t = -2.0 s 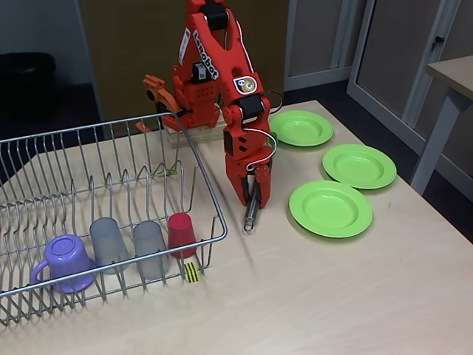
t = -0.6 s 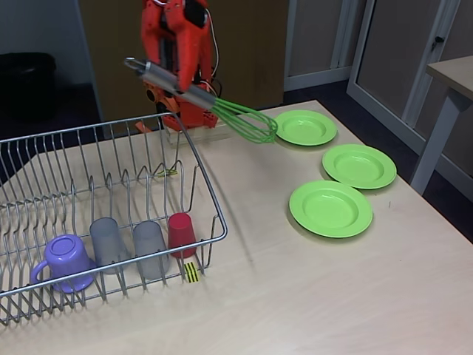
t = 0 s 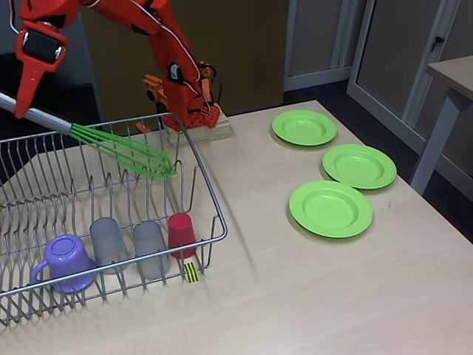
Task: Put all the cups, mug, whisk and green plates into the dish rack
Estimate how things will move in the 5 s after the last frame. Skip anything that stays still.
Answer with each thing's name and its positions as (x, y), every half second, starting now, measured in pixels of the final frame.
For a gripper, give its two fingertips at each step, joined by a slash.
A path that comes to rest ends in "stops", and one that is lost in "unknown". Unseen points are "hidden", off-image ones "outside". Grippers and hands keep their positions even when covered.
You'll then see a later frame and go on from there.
green whisk with metal handle: (83, 135) (89, 190) (98, 221) (103, 236) (106, 245) stops
green plate: (330, 209) (330, 209) (330, 209) (330, 209) (330, 209) (330, 209) (330, 209) (330, 209) (330, 209) (338, 214) (350, 226)
purple mug: (67, 264) (67, 264) (69, 266) (72, 272) stops
translucent grey cup: (109, 246) (109, 246) (110, 246) (112, 250) (113, 254) stops
gripper: (19, 119)/(19, 120) (27, 202)/(27, 204) (45, 238)/(45, 240) (50, 244)/(52, 257) (23, 190)/(22, 199) (149, 147)/(153, 149) (268, 155)/(281, 161) (289, 173)/(311, 185) (291, 187)/(311, 200) (294, 203)/(306, 212) (295, 217)/(298, 221)

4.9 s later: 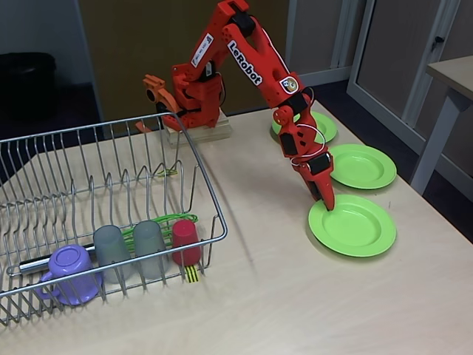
green plate: (352, 226) (341, 227) (317, 212) (318, 203) (318, 192) (315, 186) (309, 164) (230, 153) (118, 157) (101, 164) (103, 160)
gripper: (295, 215)/(299, 220) (293, 214)/(294, 216) (297, 184)/(298, 185) (307, 167)/(307, 168) (313, 157)/(313, 157) (316, 153)/(316, 153) (312, 134)/(312, 134) (230, 98)/(230, 98) (108, 117)/(108, 117) (95, 126)/(95, 126) (107, 120)/(107, 120)

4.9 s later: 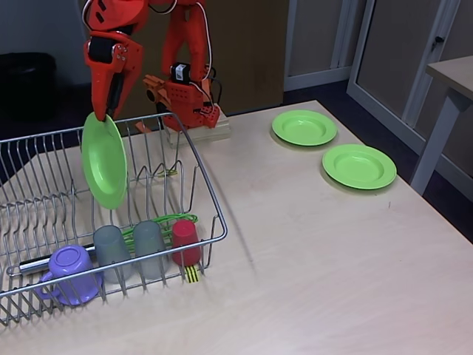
green plate: (104, 160) (96, 160) (83, 185) (83, 189) stops
green plate: (359, 166) (359, 166) (359, 166) (359, 166) (359, 166) (359, 166) (359, 166) (359, 166) (361, 171) (357, 169) (319, 172)
gripper: (106, 122)/(106, 122) (99, 125)/(99, 125) (79, 149)/(79, 149) (98, 168)/(85, 173) (179, 149)/(179, 153) (313, 151)/(303, 160) (346, 169)/(337, 185) (349, 175)/(340, 192) (341, 183)/(337, 190) (333, 185)/(331, 188) (312, 173)/(311, 175)

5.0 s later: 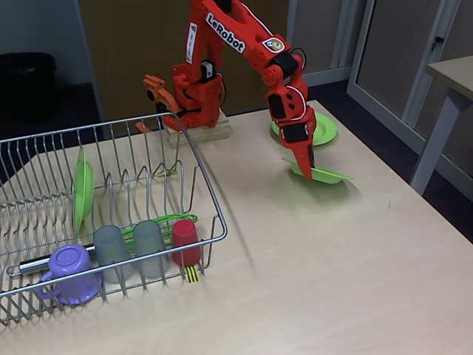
green plate: (319, 172) (303, 172) (299, 160) (235, 140) (162, 145) (127, 162) (117, 176) (108, 192) (113, 189) stops
gripper: (312, 173)/(311, 175) (308, 155)/(308, 155) (304, 141)/(305, 141) (257, 96)/(257, 96) (150, 113)/(150, 113) (129, 135)/(129, 135) (116, 149)/(116, 149) (119, 170)/(115, 170) (139, 155)/(129, 155) (254, 127)/(252, 130) (296, 124)/(289, 133)

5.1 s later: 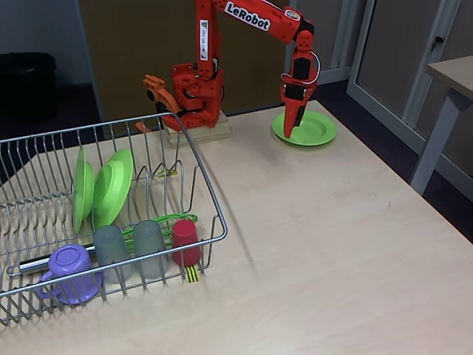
green plate: (305, 128) (305, 128) (307, 128) (310, 129) (295, 131) (286, 141) (264, 142) (229, 143) (188, 150) (165, 160) (154, 170)
gripper: (297, 127)/(290, 137) (303, 136)/(294, 145) (305, 143)/(297, 151) (299, 144)/(297, 147) (293, 126)/(293, 126) (287, 125)/(287, 125) (270, 127)/(270, 127) (230, 80)/(230, 80) (178, 113)/(178, 113) (162, 128)/(162, 128) (146, 140)/(146, 140)

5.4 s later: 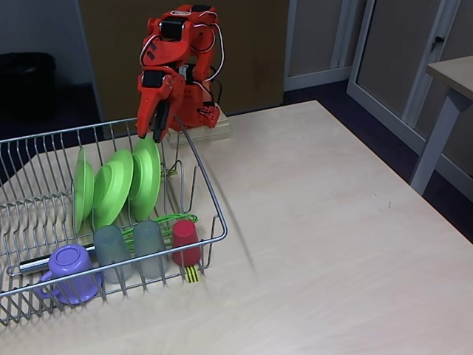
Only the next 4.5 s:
gripper: (155, 145)/(145, 142) (214, 116)/(215, 113) (237, 160)/(237, 160) (233, 157)/(233, 157) (255, 141)/(255, 141) (262, 133)/(262, 133) stops

